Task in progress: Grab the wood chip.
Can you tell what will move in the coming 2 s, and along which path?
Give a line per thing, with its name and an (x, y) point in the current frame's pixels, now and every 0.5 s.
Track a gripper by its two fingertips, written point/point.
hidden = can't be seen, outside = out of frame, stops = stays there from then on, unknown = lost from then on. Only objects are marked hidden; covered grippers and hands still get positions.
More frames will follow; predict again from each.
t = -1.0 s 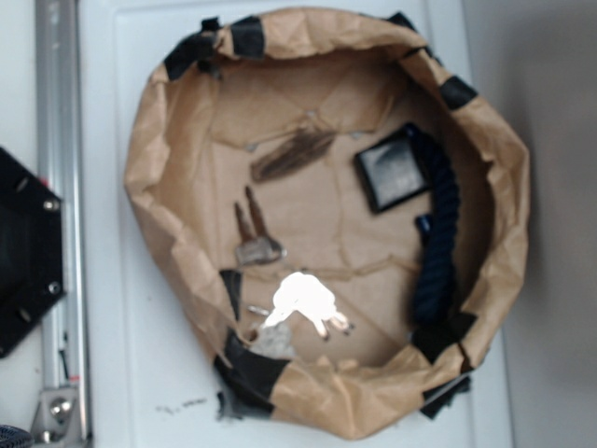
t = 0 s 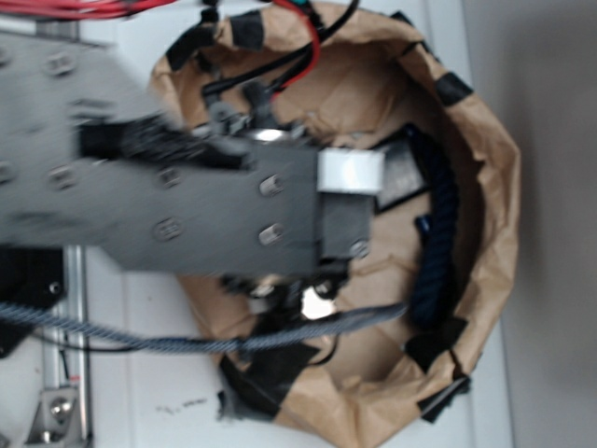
brown wood chip: hidden (293, 155) (293, 153) (302, 141) (312, 130)
black robot gripper: (272, 259)/(259, 168) (299, 219)/(276, 137) (297, 172)/(286, 139) (308, 160)/(298, 126) (319, 148)/(310, 113)

